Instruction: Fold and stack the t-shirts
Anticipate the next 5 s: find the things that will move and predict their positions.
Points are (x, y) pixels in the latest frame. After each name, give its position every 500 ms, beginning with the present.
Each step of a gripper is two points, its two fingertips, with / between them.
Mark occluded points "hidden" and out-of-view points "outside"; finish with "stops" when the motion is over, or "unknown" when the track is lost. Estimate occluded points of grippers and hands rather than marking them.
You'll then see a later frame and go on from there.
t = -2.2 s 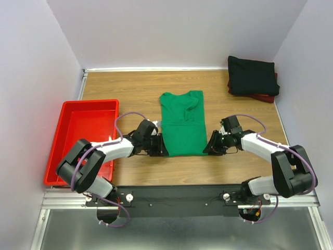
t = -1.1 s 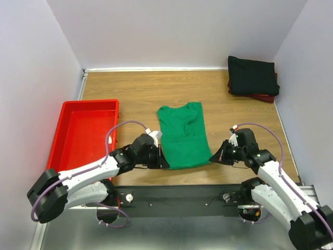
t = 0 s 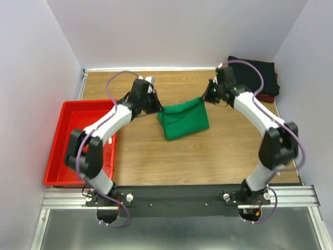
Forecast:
green t-shirt: (184, 119) (181, 108) (181, 108) (181, 109) (175, 118) stops
robot's left gripper: (164, 109)/(164, 109) (150, 100)/(156, 98) (161, 96)/(161, 96) (159, 100)/(159, 100) (157, 99)/(157, 99) (160, 93)/(160, 93) (160, 123)/(160, 123) (160, 125)/(160, 125) (160, 125)/(160, 125) (160, 125)/(160, 125) (161, 122)/(161, 122)
robot's right gripper: (201, 99)/(201, 99) (194, 88)/(204, 91) (196, 97)/(203, 99) (189, 109)/(196, 110) (183, 119)/(191, 120) (196, 107)/(206, 110) (192, 99)/(199, 101) (190, 99)/(193, 99) (192, 99)/(192, 99) (191, 98)/(197, 100) (196, 102)/(203, 105)

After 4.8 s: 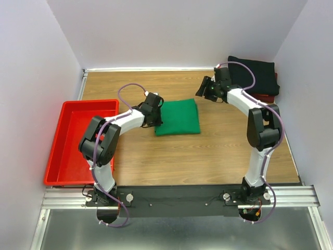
green t-shirt: (176, 118) (176, 118) (177, 118) (177, 118) (177, 118) (174, 117) (186, 107) (199, 95) (216, 77) (227, 68) (230, 65)
robot's left gripper: (160, 124)/(160, 124) (161, 121)/(161, 121) (161, 121)/(161, 121) (161, 121)/(161, 121) (161, 122)/(161, 122) (161, 122)/(161, 122) (156, 108)/(156, 108) stops
robot's right gripper: (196, 95)/(204, 98) (192, 110)/(200, 113) (187, 116)/(195, 118) (191, 115)/(201, 118) (189, 115)/(199, 117) (187, 117)/(187, 117) (200, 106)/(200, 106) (212, 90)/(212, 90) (225, 68)/(225, 68) (233, 58)/(233, 58) (239, 56)/(239, 56)

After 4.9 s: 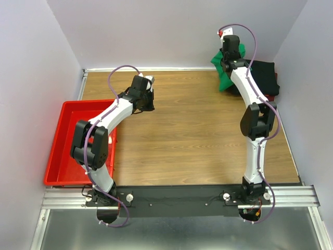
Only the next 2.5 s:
green t-shirt: (228, 66) (237, 58) (245, 60) (251, 71) stops
robot's right gripper: (237, 57)/(237, 57) (248, 49)/(248, 49) (259, 52)/(259, 52) (254, 60)/(271, 61) (223, 73)/(239, 76) (201, 110)/(215, 112)

